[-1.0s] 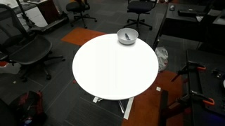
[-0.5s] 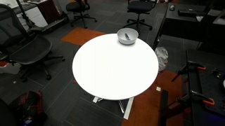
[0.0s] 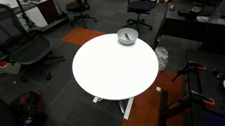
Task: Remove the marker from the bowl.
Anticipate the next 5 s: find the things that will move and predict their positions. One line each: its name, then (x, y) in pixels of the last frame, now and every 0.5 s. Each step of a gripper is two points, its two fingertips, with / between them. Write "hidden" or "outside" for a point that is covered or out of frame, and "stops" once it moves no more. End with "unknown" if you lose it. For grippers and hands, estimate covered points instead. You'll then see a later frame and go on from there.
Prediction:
gripper: (195, 8)/(189, 19) (172, 2)/(159, 9) (157, 5)/(143, 10) (146, 13)/(133, 17) (141, 21)/(129, 25) (137, 27)/(126, 30) (134, 30)/(124, 32) (133, 32)/(123, 35) (132, 33)/(123, 35) (133, 35)/(124, 37) (130, 37)/(126, 38)

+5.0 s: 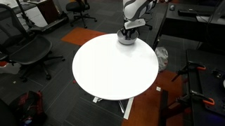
teal marker: (128, 38) (127, 37) (125, 31) (123, 25) (123, 33) (123, 41) (119, 49) (114, 53) (109, 54) (109, 57) (110, 59)
gripper: (130, 37)/(126, 38) (128, 36)/(126, 37) (123, 28)/(121, 29) (121, 21)/(119, 22) (122, 26)/(120, 27) (119, 38)/(117, 39) (115, 45)/(112, 47) (110, 49)/(108, 50) (107, 50)/(105, 51) (107, 53)/(105, 54) (108, 51)/(101, 54)

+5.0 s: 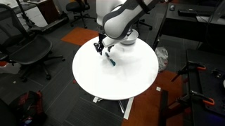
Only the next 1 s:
gripper: (108, 51)/(101, 54) (110, 43)/(99, 48) (111, 34)/(98, 38)

